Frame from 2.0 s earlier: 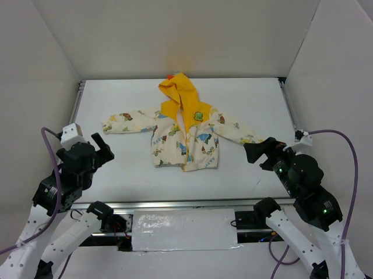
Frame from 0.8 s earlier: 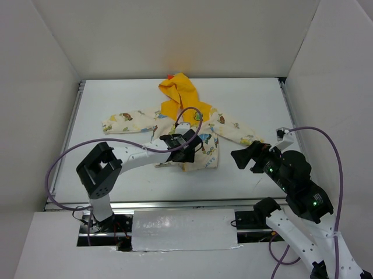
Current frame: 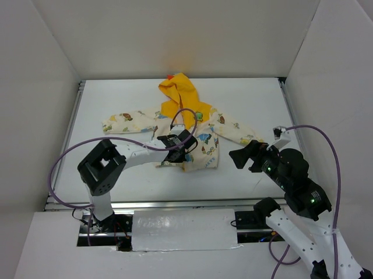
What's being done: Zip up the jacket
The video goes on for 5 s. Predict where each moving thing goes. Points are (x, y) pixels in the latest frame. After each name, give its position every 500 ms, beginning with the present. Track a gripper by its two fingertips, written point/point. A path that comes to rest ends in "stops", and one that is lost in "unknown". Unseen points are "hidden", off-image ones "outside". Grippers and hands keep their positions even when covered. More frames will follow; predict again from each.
cream printed jacket with yellow hood: (185, 126) (184, 127) (184, 127) (184, 127) (183, 127) (182, 128) (176, 132) (177, 133) (178, 136) stops
robot's left gripper: (177, 158)/(179, 158) (170, 152)/(171, 152) (162, 151)/(162, 151) (162, 152)/(162, 152) (162, 153)/(162, 153) (161, 154)/(161, 154) (156, 141)/(156, 141) (158, 139)/(158, 139) (164, 143)/(164, 143) stops
robot's right gripper: (230, 152)/(247, 153) (212, 154)/(226, 154) (187, 164)/(197, 162) (188, 169)/(196, 167) (188, 169)/(194, 168) (188, 164)/(188, 164) (188, 154)/(188, 154) (185, 140)/(185, 140) (180, 151)/(180, 151) (176, 159)/(176, 159) (173, 156)/(173, 156)

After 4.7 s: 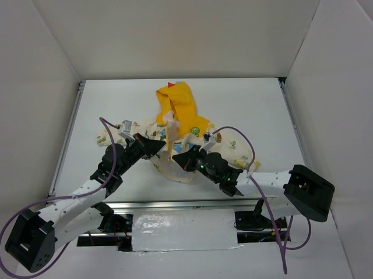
robot's left gripper: (164, 141)/(164, 141) (164, 143)/(164, 143) (165, 143)/(165, 143) (165, 143)/(165, 143) (165, 144)/(165, 144) (165, 144)/(165, 144) (170, 146)/(170, 146) (170, 149)/(170, 149) (170, 155)/(170, 155) stops
robot's right gripper: (174, 156)/(174, 156) (173, 155)/(173, 155) (174, 154)/(174, 154) (175, 153)/(175, 153) (175, 152)/(175, 152) (175, 150)/(175, 150) (176, 149)/(176, 149) (176, 152)/(177, 152) (174, 152)/(182, 150) (174, 168)/(181, 167) (170, 173)/(176, 172)

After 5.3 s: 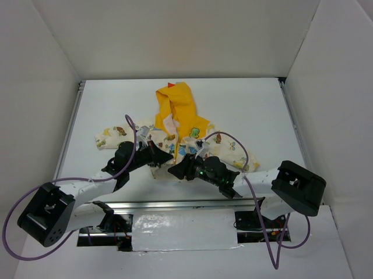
robot's right gripper: (168, 169)/(174, 169) (170, 166)/(173, 166) (171, 165)/(171, 165) (173, 164)/(173, 164) (172, 163)/(172, 163) (172, 164)/(172, 165) (173, 166)/(173, 166) (173, 166)/(174, 168) (175, 166)/(175, 167) stops

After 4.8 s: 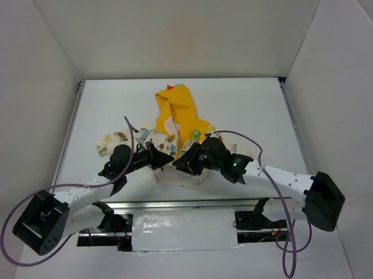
robot's right gripper: (173, 163)/(177, 167) (178, 165)/(184, 168) (180, 163)/(186, 164) (179, 163)/(184, 164) (180, 162)/(186, 163) (177, 161)/(183, 162) (176, 162)/(182, 163) (178, 168)/(183, 169) stops

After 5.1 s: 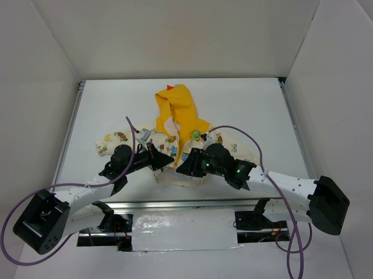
cream printed jacket with yellow hood: (180, 139) (180, 139) (180, 139) (180, 139) (181, 142) (182, 143) (182, 143) (183, 143) (187, 132) (187, 129) (186, 129)
robot's left gripper: (173, 158)/(173, 158) (173, 158)/(173, 159) (173, 159)/(173, 159) (173, 158)/(173, 158) (176, 160)/(176, 160) (178, 163)/(178, 163) (178, 162)/(178, 162) (173, 171)/(173, 171) (166, 156)/(167, 156) (128, 141)/(146, 133) (84, 132)/(105, 118)
robot's right gripper: (177, 170)/(181, 171) (175, 169)/(179, 169) (176, 168)/(177, 169) (177, 167)/(177, 167) (181, 164)/(181, 164) (186, 159)/(186, 159) (189, 138)/(189, 138) (190, 104)/(190, 104) (194, 84)/(195, 85) (221, 54)/(237, 66) (255, 136)/(275, 136)

